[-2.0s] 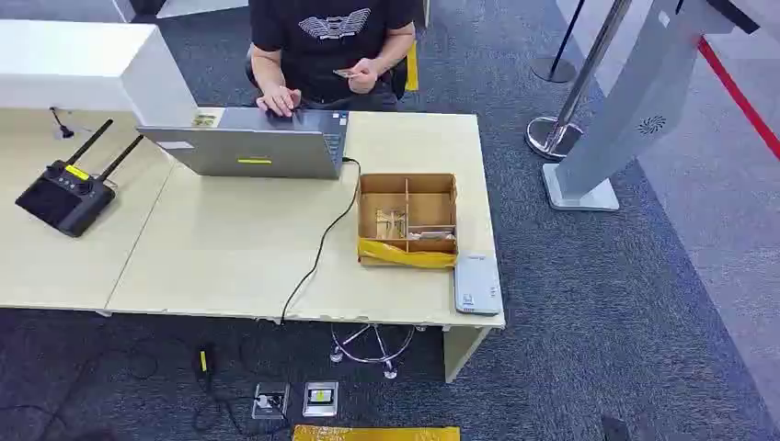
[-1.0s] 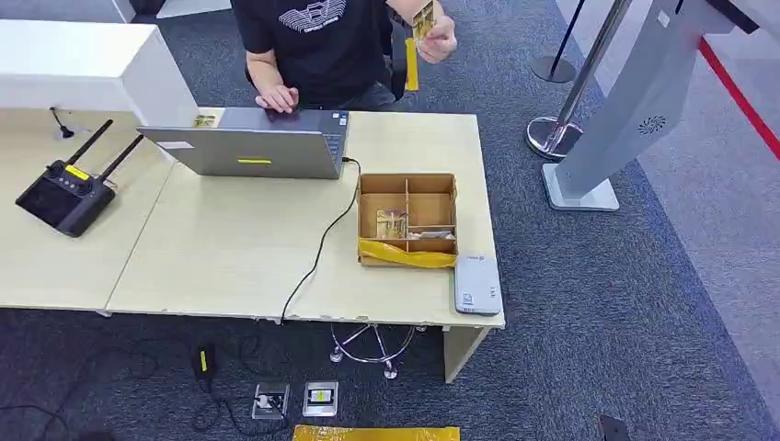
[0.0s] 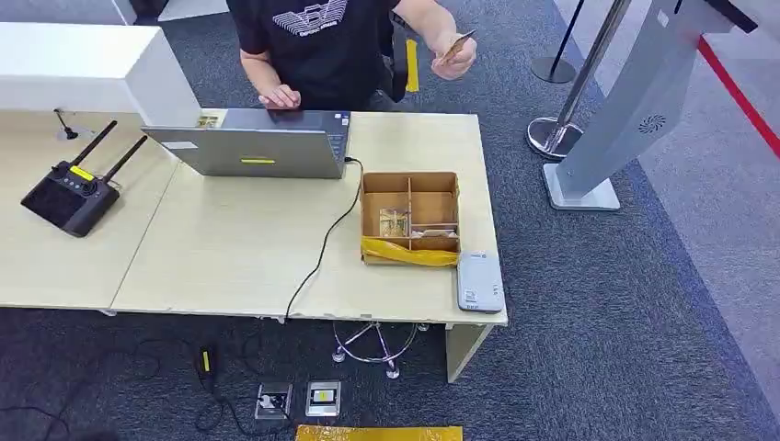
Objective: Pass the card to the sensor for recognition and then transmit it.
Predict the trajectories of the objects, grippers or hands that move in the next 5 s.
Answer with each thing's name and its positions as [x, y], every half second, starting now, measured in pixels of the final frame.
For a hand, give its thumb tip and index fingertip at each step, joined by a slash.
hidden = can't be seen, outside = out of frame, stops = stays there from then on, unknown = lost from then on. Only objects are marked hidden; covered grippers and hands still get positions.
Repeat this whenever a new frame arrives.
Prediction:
yellow patterned card: [457, 47] [466, 59] [477, 75] [475, 91] [473, 113] [469, 159] [468, 177] [469, 177] [471, 176] [476, 180] [482, 188]
human hand on the right: [455, 54]/[451, 60] [462, 64]/[459, 68] [470, 75]/[474, 81] [470, 90]/[473, 96] [468, 109]/[473, 116] [465, 149]/[472, 152] [455, 154]/[463, 157] [441, 138]/[448, 142] [427, 121]/[434, 126] [412, 120]/[418, 126] [397, 129]/[403, 137]
robot hand: outside outside outside outside [550, 174]/[563, 128] [489, 185]/[501, 136] [466, 188]/[475, 145] [468, 184]/[473, 154] [471, 181]/[471, 164] [476, 184]/[474, 173] [483, 191]/[481, 180]

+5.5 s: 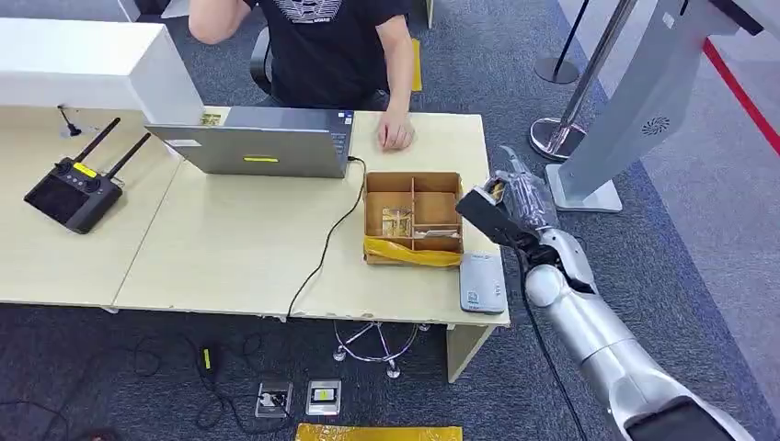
yellow patterned card: [489, 196] [517, 210] [531, 227] [520, 245] [505, 255] [495, 253] [484, 254] [480, 256] [483, 255] [487, 255] [494, 256]
robot hand: [490, 199]/[487, 188] [517, 213]/[515, 202] [531, 228]/[529, 218] [521, 246]/[518, 236] [505, 256]/[502, 247] [497, 255]/[493, 245] [485, 254]/[481, 244] [481, 256]/[478, 245] [485, 255]/[483, 245] [490, 255]/[487, 245] [496, 256]/[494, 246]

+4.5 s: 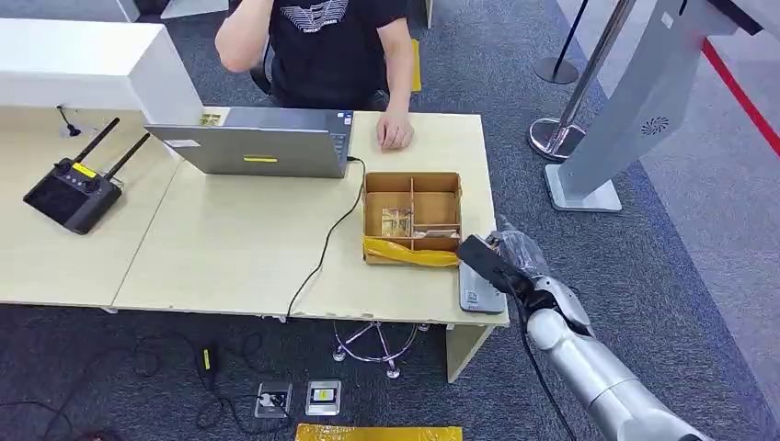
yellow patterned card: [487, 255] [494, 256] [494, 258] [496, 257] [499, 256] [505, 258] [518, 252] [531, 232] [534, 166] [496, 150] [473, 152]
human hand on the right: [379, 138]/[385, 147] [379, 138]/[385, 147] [379, 138]/[385, 147] [379, 138]/[385, 147] [379, 138]/[385, 147] [378, 138]/[384, 147] [377, 138]/[383, 147] [378, 137]/[384, 147] [386, 130]/[393, 142] [413, 115]/[420, 140] [443, 142]/[444, 164]
robot hand: [490, 255]/[487, 245] [496, 256]/[494, 246] [495, 258]/[492, 249] [497, 257]/[494, 247] [502, 255]/[499, 245] [510, 254]/[507, 245] [522, 247]/[521, 237] [536, 226]/[536, 215] [539, 162]/[539, 149] [500, 153]/[494, 139] [477, 157]/[474, 143]

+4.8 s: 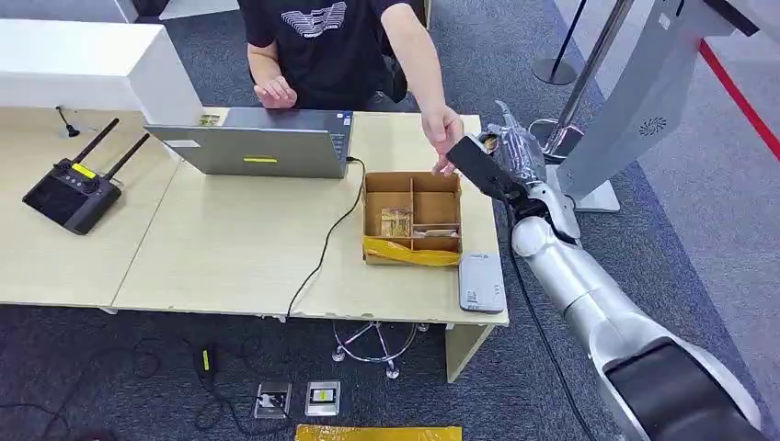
yellow patterned card: [478, 151] [467, 153] [436, 137] [395, 121] [397, 134] [415, 131] [424, 129] [422, 127] [419, 127] stops
human hand on the right: [440, 140]/[439, 169] [447, 145]/[452, 156] [428, 131]/[436, 135] [389, 110]/[397, 122] [387, 115]/[398, 132] [405, 121]/[413, 137] [413, 122]/[421, 139] [408, 116]/[419, 134] [403, 112]/[414, 128] [398, 111]/[410, 125] [395, 111]/[407, 123]
robot hand: [481, 154]/[477, 141] [472, 161]/[470, 146] [461, 169]/[468, 134] [463, 169]/[482, 109] [480, 176]/[503, 113] [490, 212]/[513, 138] [480, 239]/[502, 162] [445, 252]/[460, 179] [426, 257]/[435, 184] stops

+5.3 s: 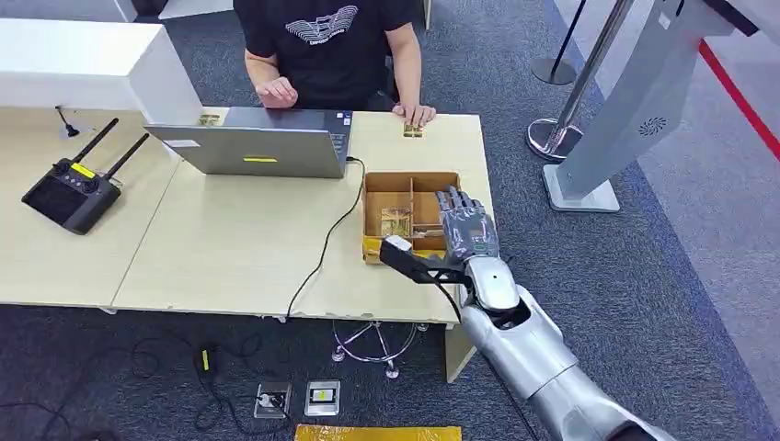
robot hand: [433, 252]/[439, 192] [438, 251]/[445, 190] [429, 251]/[434, 191] [433, 251]/[439, 194] [439, 253]/[444, 201] [439, 253]/[445, 201] [439, 252]/[444, 202] [440, 251]/[444, 203] [440, 250]/[444, 205] [445, 243]/[446, 222] [448, 238]/[446, 222]

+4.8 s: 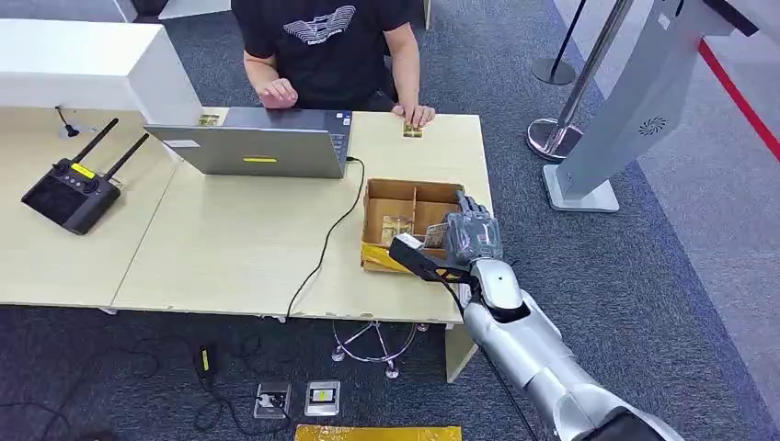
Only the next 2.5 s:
clear plastic card holder: [442, 234] [442, 229] [442, 197] [444, 177] [445, 154] [446, 138]
human hand on the right: [395, 111]/[408, 123] [395, 111]/[408, 122] [395, 111]/[408, 121] [393, 101]/[408, 110] [402, 107]/[419, 119] [417, 125]/[434, 143]
robot hand: [447, 241]/[446, 225] [448, 234]/[447, 218] [450, 196]/[448, 183] [451, 176]/[448, 163] [453, 154]/[450, 141] [455, 140]/[452, 127]

